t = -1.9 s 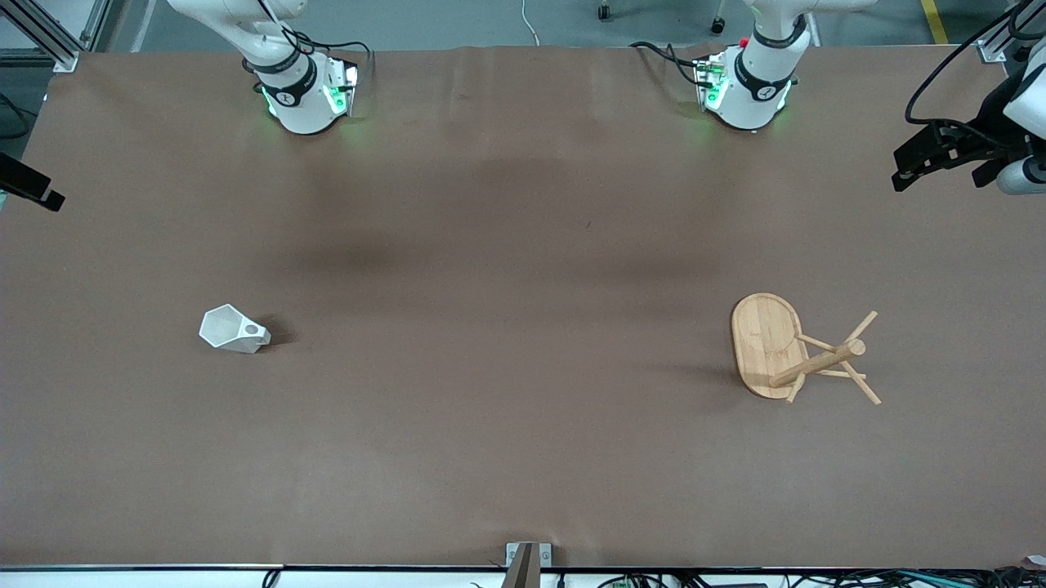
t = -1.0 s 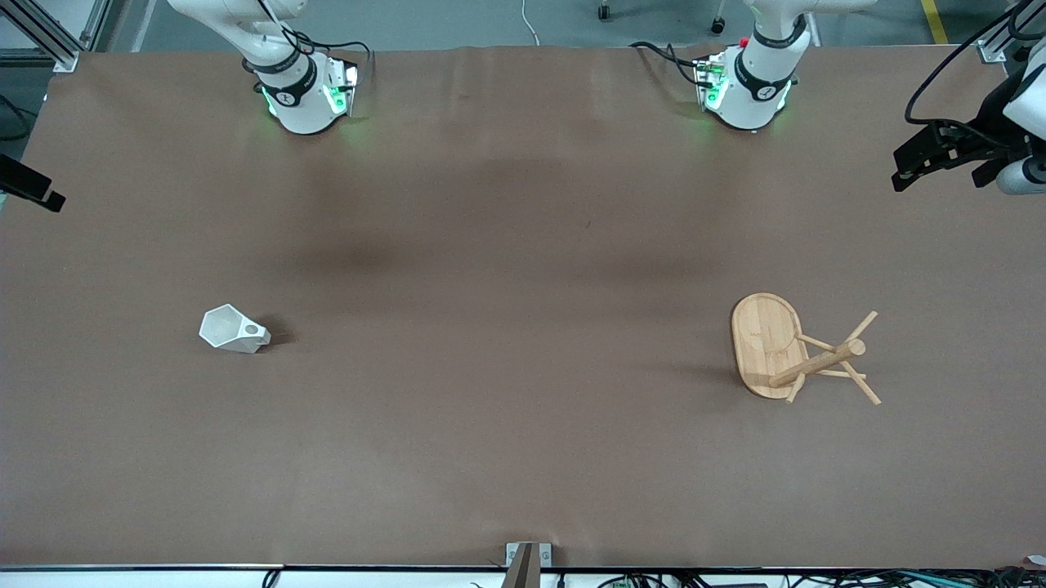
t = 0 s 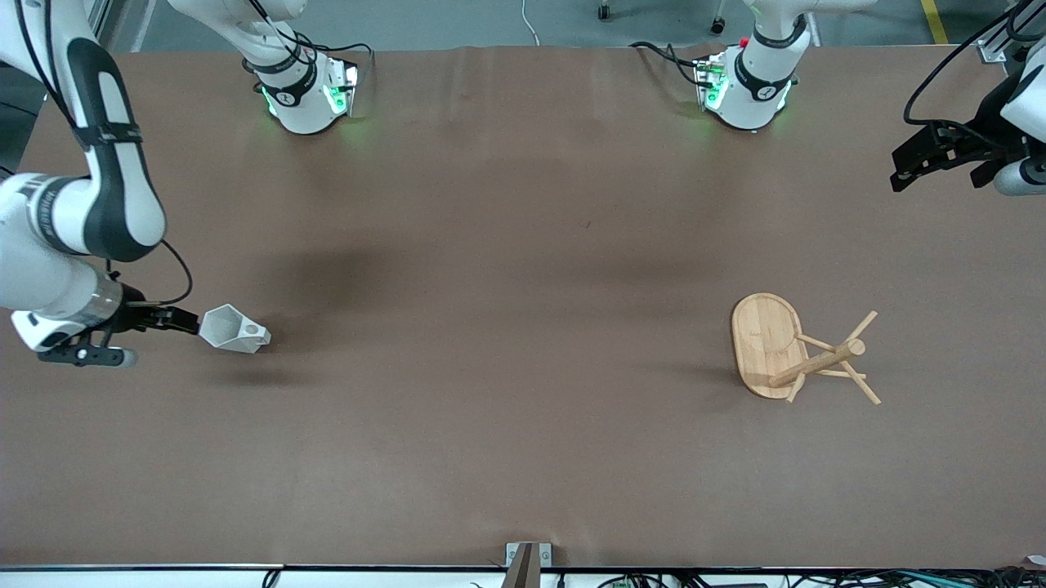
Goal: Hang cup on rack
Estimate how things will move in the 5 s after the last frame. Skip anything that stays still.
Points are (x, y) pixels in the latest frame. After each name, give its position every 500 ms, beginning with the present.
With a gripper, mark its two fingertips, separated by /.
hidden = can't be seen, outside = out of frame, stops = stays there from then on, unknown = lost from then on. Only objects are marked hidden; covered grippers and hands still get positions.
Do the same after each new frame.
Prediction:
white faceted cup: (234, 330) (234, 330) (234, 330) (262, 324) (313, 312) (377, 296) (484, 252) (557, 213) (569, 203) (577, 195) (581, 190)
robot's left gripper: (897, 185)/(971, 181) (897, 186)/(970, 182) (896, 186)/(969, 182) (896, 186)/(969, 182) (895, 187)/(969, 182) (893, 185)/(966, 184) (884, 178)/(961, 191) (804, 188)/(874, 214) (746, 164)/(803, 206) (687, 149)/(719, 205) (630, 161)/(653, 218)
robot's right gripper: (143, 325)/(191, 328) (177, 333)/(219, 333) (199, 334)/(224, 334) (214, 334)/(217, 334) (245, 332)/(248, 331) (368, 304)/(370, 303) (480, 260)/(482, 259) (554, 218)/(556, 217) (570, 203)/(571, 203) (574, 199)/(575, 198) (579, 191)/(581, 191)

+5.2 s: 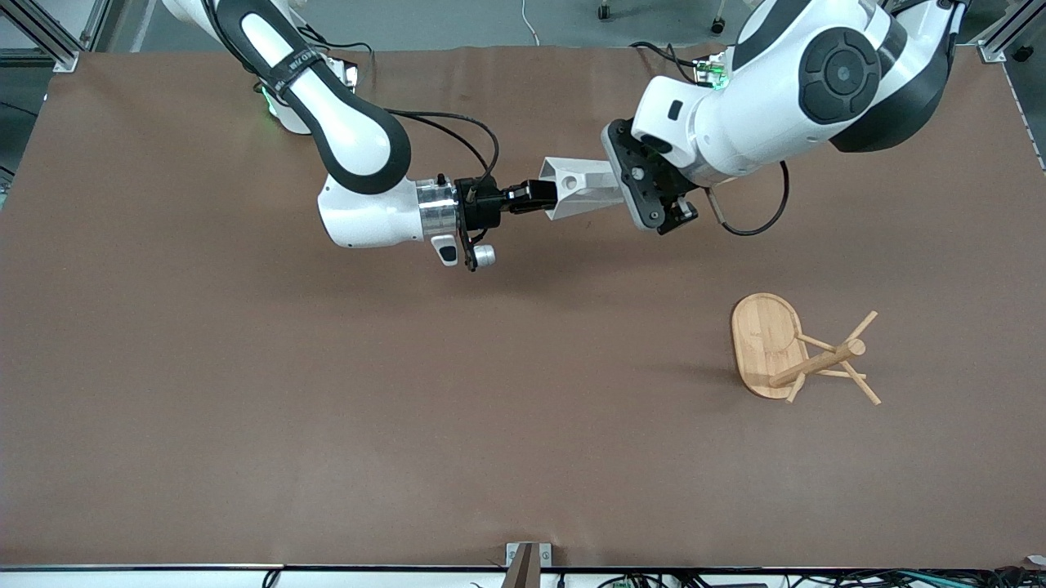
white faceted cup: (582, 188) (583, 187) (583, 186) (598, 199) (623, 222) (652, 247) (704, 289) (756, 332) (771, 336) (782, 335) (792, 345)
robot's left gripper: (619, 158)/(642, 215) (598, 158)/(618, 214) (591, 154)/(609, 207) (601, 156)/(615, 198) (613, 165)/(628, 205) (670, 210)/(693, 244) (713, 265)/(746, 284) (740, 302)/(774, 311) (756, 307)/(790, 313) (766, 304)/(799, 307) (784, 276)/(831, 278)
robot's right gripper: (579, 191)/(581, 191) (580, 191)/(581, 190) (580, 190)/(581, 190) (585, 186)/(586, 185) (576, 197)/(583, 192) (500, 268)/(506, 264) (356, 333)/(377, 326) (179, 343)/(225, 334) (78, 304)/(131, 305) (36, 216)/(95, 225) outside/(54, 204)

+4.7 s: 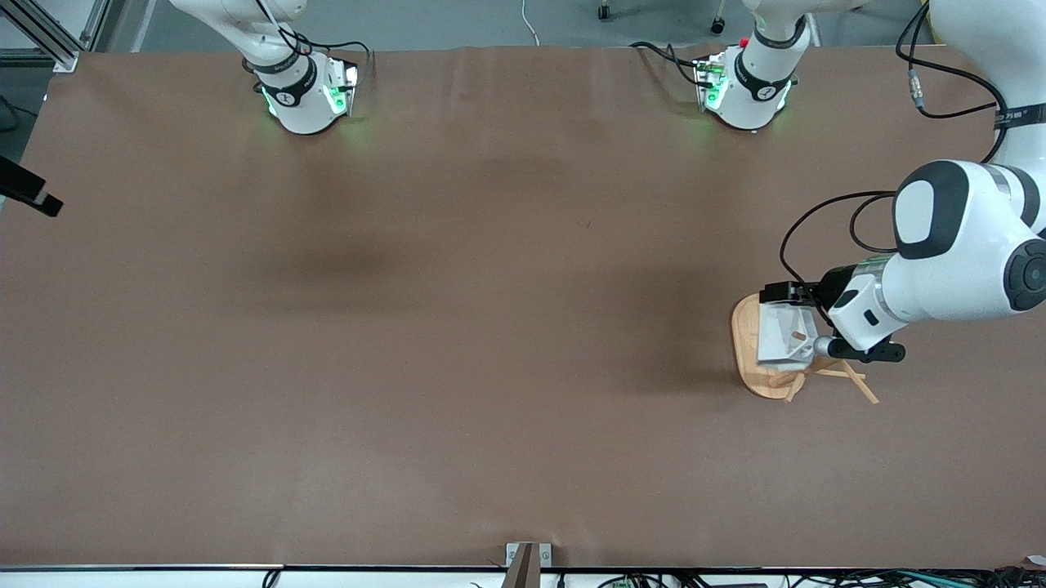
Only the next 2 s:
white faceted cup: (786, 335) (795, 351) (801, 361) stops
robot's left gripper: (765, 297)/(802, 301) (796, 267)/(843, 270) (822, 256)/(878, 262) (855, 207)/(922, 208) (860, 167)/(929, 167)

